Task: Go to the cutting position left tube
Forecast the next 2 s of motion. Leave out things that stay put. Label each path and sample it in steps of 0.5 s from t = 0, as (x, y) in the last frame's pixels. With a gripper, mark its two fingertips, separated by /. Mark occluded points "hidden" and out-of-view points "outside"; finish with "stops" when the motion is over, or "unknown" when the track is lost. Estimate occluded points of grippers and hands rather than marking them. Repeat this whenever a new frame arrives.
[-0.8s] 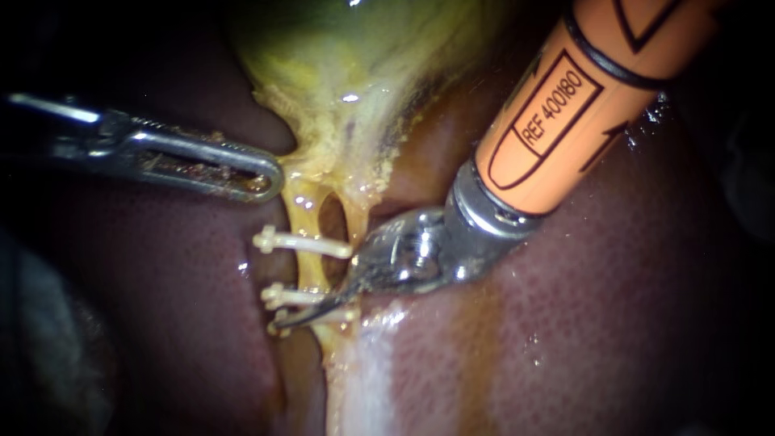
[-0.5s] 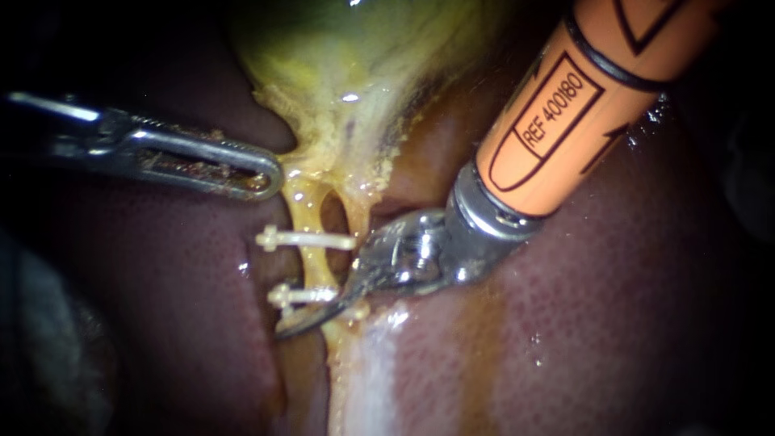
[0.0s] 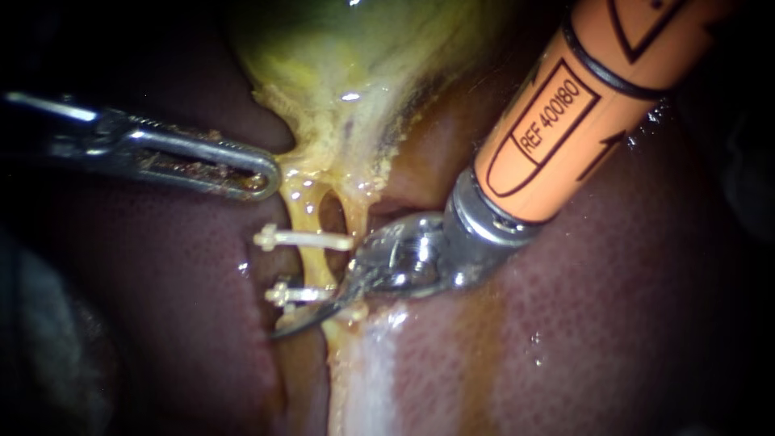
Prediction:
yellow duct with white clips: (315, 270) (320, 268) (316, 268) (306, 268) (297, 268)
right gripper: (269, 337)/(280, 283) (271, 306)/(274, 252) (260, 303)/(263, 248) (240, 307)/(243, 251) (219, 312)/(222, 253)

